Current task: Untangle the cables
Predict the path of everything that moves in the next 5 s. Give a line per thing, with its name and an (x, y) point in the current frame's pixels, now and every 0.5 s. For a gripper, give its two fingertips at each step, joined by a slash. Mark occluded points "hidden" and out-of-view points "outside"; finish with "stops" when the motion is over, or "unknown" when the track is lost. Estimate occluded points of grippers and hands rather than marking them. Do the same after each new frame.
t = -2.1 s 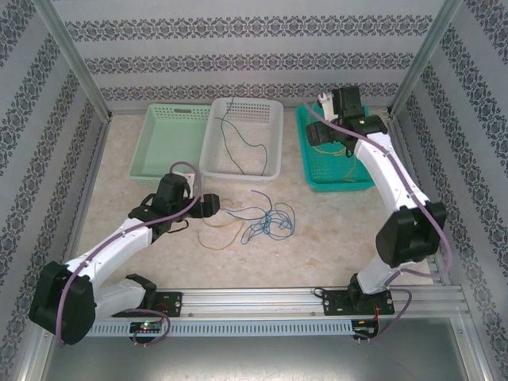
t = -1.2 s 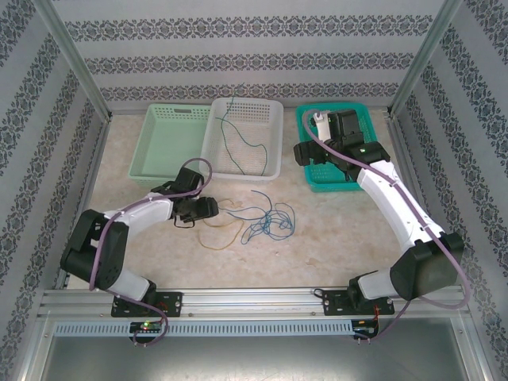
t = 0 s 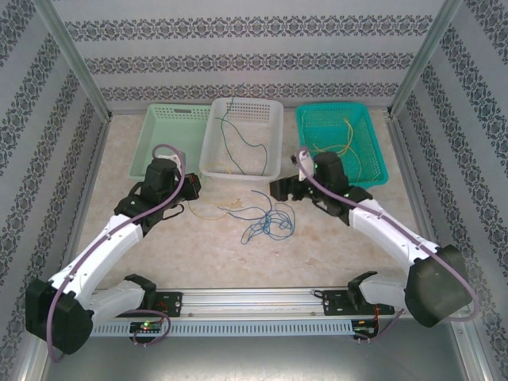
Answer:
yellow cable: (211, 196) (216, 168) (215, 162) (211, 162) (201, 163) (192, 164) (196, 165) (205, 166) (213, 163) (217, 158) (265, 144)
robot's left gripper: (198, 181)/(198, 181) (196, 160)/(196, 160) (197, 154)/(197, 154) (197, 151)/(197, 151) (185, 153)/(185, 153) (176, 160)/(176, 160) (170, 162)/(170, 162) (183, 158)/(183, 158) (197, 152)/(197, 152) (204, 151)/(204, 151) (191, 150)/(206, 147)
robot's right gripper: (270, 185)/(289, 179) (239, 197)/(255, 190) (225, 186)/(240, 180) (220, 178)/(222, 178) (239, 195)/(239, 195) (247, 216)/(248, 216) (247, 220)/(251, 212) (244, 201)/(264, 185) (228, 195)/(243, 176) (224, 197)/(234, 182) (241, 183)/(241, 182)

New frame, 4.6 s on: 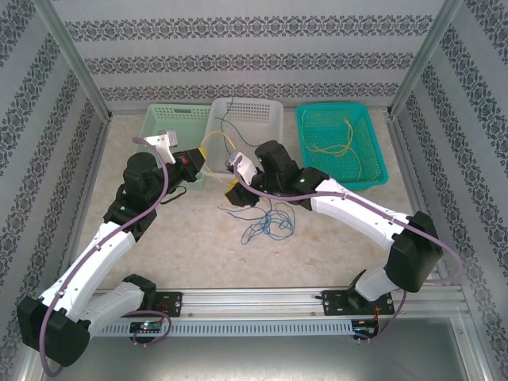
yellow cable: (217, 157) (277, 141) (337, 125) (334, 141) (324, 132) (322, 137) stops
robot's left gripper: (204, 149)/(204, 149) (185, 151)/(207, 146) (183, 152)/(206, 147) (179, 157)/(203, 152) (178, 160)/(202, 155) (205, 187)/(221, 186) (234, 239)/(246, 246) (233, 240)/(245, 251) (244, 240)/(245, 241) (244, 234)/(244, 234) (244, 224)/(244, 224)
robot's right gripper: (225, 195)/(230, 187) (255, 173)/(256, 172) (324, 123)/(325, 123) (328, 136)/(329, 136) (321, 140)/(347, 136) (292, 165)/(314, 159) (282, 182)/(303, 181) (283, 180)/(304, 179) (286, 180)/(308, 180) (290, 181)/(311, 180) (281, 200)/(299, 196)

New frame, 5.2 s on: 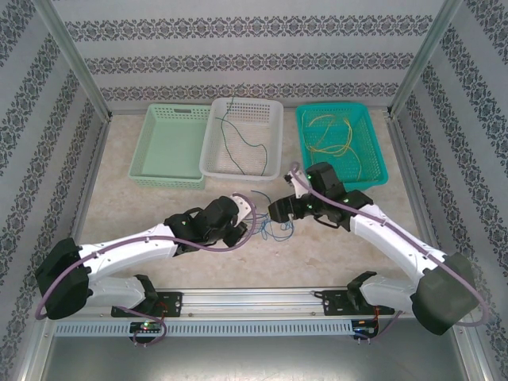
blue cable: (260, 218) (256, 214) (251, 210) (245, 204) (236, 193) (213, 175) (192, 170) (192, 179) (183, 177) (169, 154) (174, 142)
robot's left gripper: (243, 223)/(243, 223) (244, 219)/(244, 219) (231, 208)/(231, 208) (218, 198)/(219, 198) (212, 188)/(213, 188) (189, 166)/(191, 166) (155, 156)/(157, 156) (164, 154)/(167, 155) (170, 145)/(173, 146) (155, 113)/(159, 113) (167, 102)/(171, 102)
robot's right gripper: (270, 210)/(288, 203) (255, 214)/(273, 207) (268, 212)/(270, 212) (278, 213)/(284, 211) (255, 220)/(270, 214) (259, 221)/(267, 219) (269, 221)/(271, 220) (249, 212)/(269, 203) (237, 187)/(256, 178) (246, 195)/(266, 188) (262, 198)/(282, 193)

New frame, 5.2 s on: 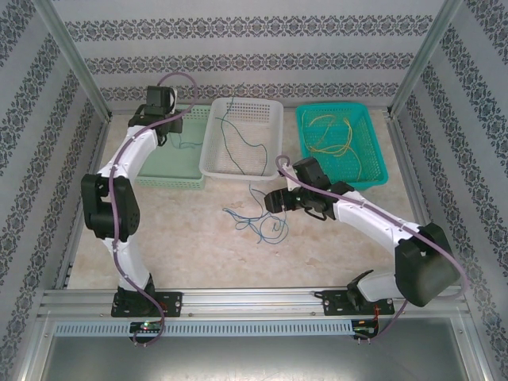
blue cable: (181, 141) (184, 152) (182, 167) stops
blue cable: (269, 226) (269, 226) (269, 226) (269, 210) (264, 178) (262, 150) (255, 139) (253, 142) (258, 145) (263, 148) (267, 149)
robot's left gripper: (165, 117)/(175, 118) (145, 125)/(175, 123) (148, 134)/(177, 130) (155, 149)/(184, 145) (203, 148)/(228, 157) (228, 153)/(248, 170) (221, 157)/(230, 162) (202, 153)/(205, 154) (175, 160)/(188, 158) (187, 162)/(201, 162) (223, 136)/(238, 149)
robot's right gripper: (268, 202)/(286, 198) (277, 219)/(292, 215) (284, 229)/(290, 228) (284, 208)/(284, 208) (282, 170)/(282, 170) (283, 135)/(283, 135) (270, 130)/(270, 130) (285, 128)/(285, 128) (301, 127)/(301, 126) (295, 127)/(296, 127) (279, 130)/(279, 130)

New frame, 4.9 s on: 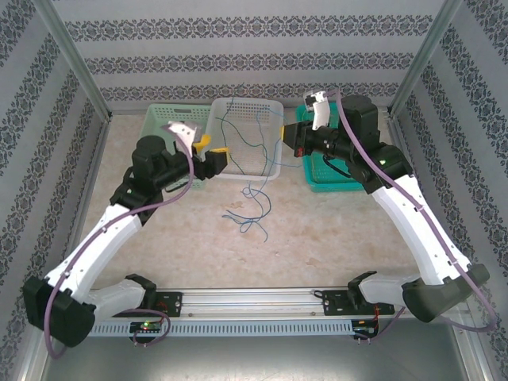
blue cable: (268, 150) (264, 147) (252, 156) (269, 141) (273, 151) (306, 137) (289, 137) (274, 139) (266, 140) (273, 136) (284, 133)
robot's left gripper: (211, 139)/(228, 150) (261, 148)/(271, 166) (272, 153)/(275, 159) (260, 176)/(260, 176) (252, 173)/(253, 174) (245, 186)/(245, 186) (238, 166)/(247, 174) (257, 140)/(267, 153) (268, 154)/(273, 160) (266, 170)/(269, 173) (263, 184)/(263, 185)
robot's right gripper: (281, 130)/(281, 130) (270, 133)/(270, 133) (268, 132)/(268, 132) (292, 119)/(292, 119) (304, 126)/(304, 126) (316, 108)/(316, 108) (309, 108)/(309, 108) (286, 114)/(286, 114) (283, 113)/(283, 113) (293, 104)/(293, 104) (305, 99)/(305, 99)

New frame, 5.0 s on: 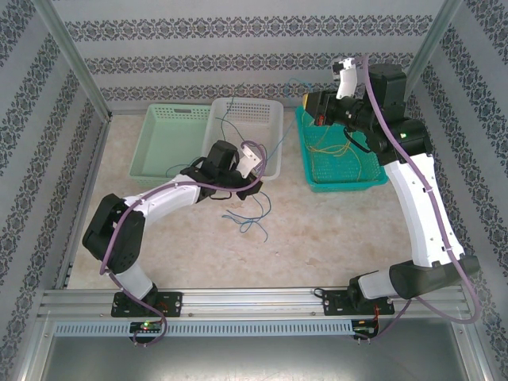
blue cable: (284, 133) (267, 127) (227, 137) (188, 147) (180, 160) stops
short blue cable: (254, 209) (254, 209) (254, 209) (254, 209) (254, 209) (254, 209) (254, 209) (256, 210) (258, 212) (264, 215) (246, 179)
blue cable: (250, 219) (250, 219) (250, 219) (250, 219) (250, 219) (250, 219) (250, 219) (251, 223) (252, 229) stops
robot's left gripper: (263, 184)/(263, 185) (233, 171)/(233, 171) (187, 160)/(187, 161) (175, 161)/(175, 161) (151, 165)/(180, 162) (165, 161)/(195, 163) (216, 199)/(234, 213) (221, 200)/(237, 215) (222, 201)/(237, 215) (221, 200)/(236, 214) (197, 184)/(219, 193)
robot's right gripper: (305, 99)/(305, 99) (287, 98)/(287, 98) (199, 99)/(199, 99) (187, 106)/(199, 113) (191, 117)/(204, 126) (225, 145)/(241, 143) (265, 205)/(277, 205) (264, 214)/(275, 216) (268, 213)/(273, 214) (275, 215)/(275, 215) (266, 186)/(267, 186)

